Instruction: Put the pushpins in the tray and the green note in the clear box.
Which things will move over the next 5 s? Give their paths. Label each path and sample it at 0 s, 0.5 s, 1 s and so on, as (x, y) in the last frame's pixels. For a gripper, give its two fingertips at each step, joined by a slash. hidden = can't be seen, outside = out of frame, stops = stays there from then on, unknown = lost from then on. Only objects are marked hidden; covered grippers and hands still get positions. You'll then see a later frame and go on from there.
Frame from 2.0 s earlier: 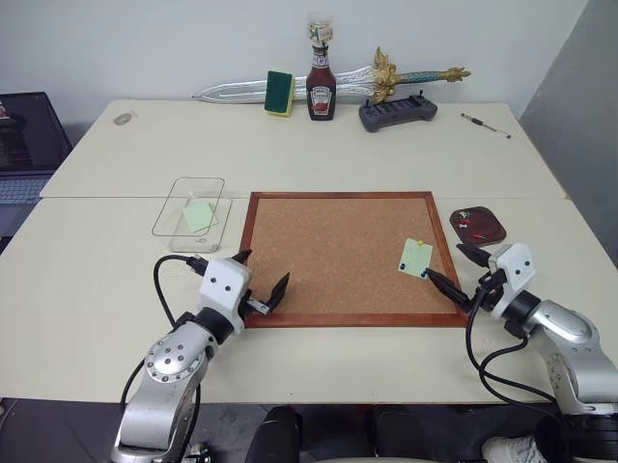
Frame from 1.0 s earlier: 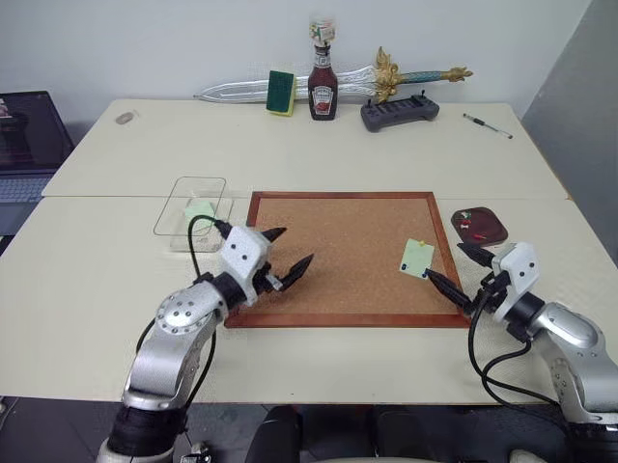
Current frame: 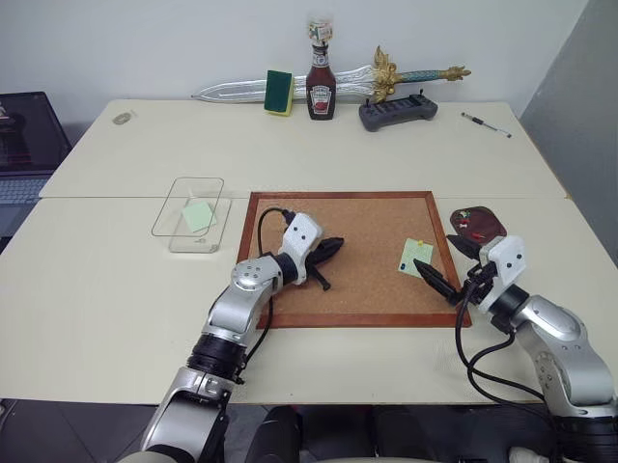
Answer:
yellow pushpin: (420, 243) (420, 243) (420, 243) hidden hidden hidden hidden hidden (495, 222) stops
right gripper: (413, 258)/(446, 235) (411, 248)/(441, 227) (412, 245)/(429, 231) (416, 241)/(418, 238) (422, 223)/(424, 220) (459, 209)/(461, 206) (478, 221)/(481, 217) (461, 229)/(481, 215) (434, 261)/(457, 239) (416, 280)/(427, 261) (421, 277)/(426, 268)

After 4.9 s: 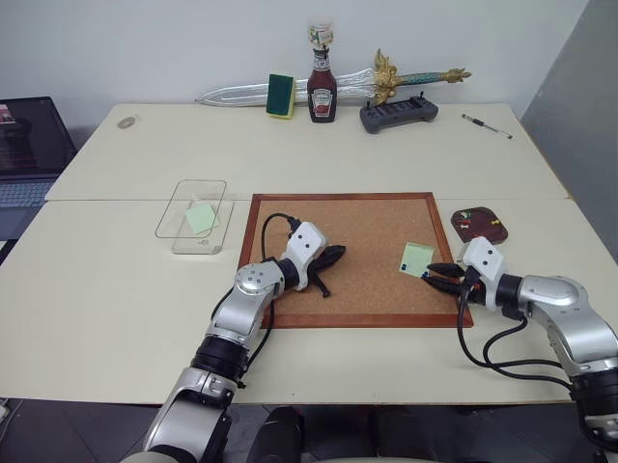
blue pushpin: (424, 274) hidden hidden hidden hidden hidden hidden (479, 229) (479, 229) (479, 229) hidden
green note: (416, 258) (416, 258) (416, 258) (416, 258) (416, 258) (416, 258) (416, 258) (416, 258) (416, 258) (415, 254) (407, 227)
right gripper: (421, 278)/(427, 266) (422, 272)/(424, 268) (433, 247)/(435, 244) (460, 219)/(463, 216) (477, 224)/(481, 220) (473, 229)/(495, 209) (422, 250)/(441, 230) (399, 278)/(412, 254) (396, 271)/(403, 259) (396, 263)/(398, 260) (389, 237)/(390, 233)

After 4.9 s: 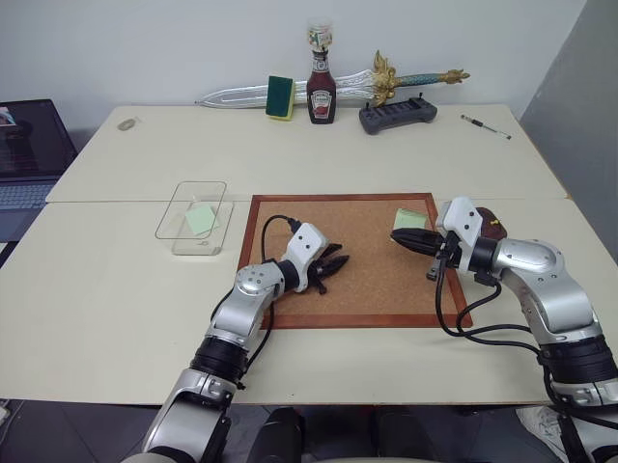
blue pushpin: hidden (385, 240) (379, 239) (373, 238) (370, 235) (366, 231) hidden hidden hidden hidden hidden
green note: (408, 227) (399, 229) (392, 224) (386, 220) (383, 218) (380, 217) (373, 220) (363, 224) (361, 224) (361, 222) (350, 212)
left gripper: (342, 245)/(350, 256) (327, 231)/(352, 245) (359, 222)/(374, 229) (391, 212)/(395, 213) (392, 210)/(394, 209) (387, 210)/(389, 209) (378, 211)/(380, 210) (368, 214)/(370, 213) (367, 213)/(369, 212) (366, 212)/(368, 211) (355, 202)/(357, 201)
right gripper: (390, 236)/(391, 232) (380, 242)/(382, 238) (374, 241)/(376, 236) (368, 239)/(369, 235) (365, 237)/(366, 232) (362, 233)/(363, 228) (382, 222)/(383, 217) (429, 204)/(432, 200) (461, 215)/(463, 212) (462, 216)/(473, 209) (460, 210)/(483, 193)

